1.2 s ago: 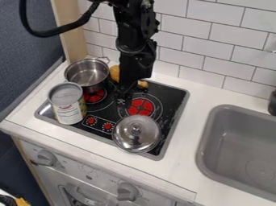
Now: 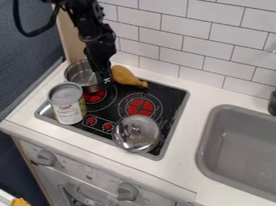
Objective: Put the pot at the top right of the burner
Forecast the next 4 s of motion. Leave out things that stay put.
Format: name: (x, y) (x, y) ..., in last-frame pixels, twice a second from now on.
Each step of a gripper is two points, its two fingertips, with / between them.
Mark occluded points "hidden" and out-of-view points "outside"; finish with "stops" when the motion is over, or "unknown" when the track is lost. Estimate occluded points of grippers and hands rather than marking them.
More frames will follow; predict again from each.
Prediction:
steel pot: (87, 76) (87, 77) (85, 77) (81, 77) (78, 63) (91, 52) (163, 69) (174, 87) (173, 95)
black robot gripper: (107, 89)/(100, 79) (101, 93)/(93, 82) (96, 94)/(89, 85) (92, 92)/(89, 87) (90, 77)/(88, 74) (100, 68)/(98, 64) (160, 87)/(159, 83) (167, 104)/(167, 100) (165, 114)/(165, 109)

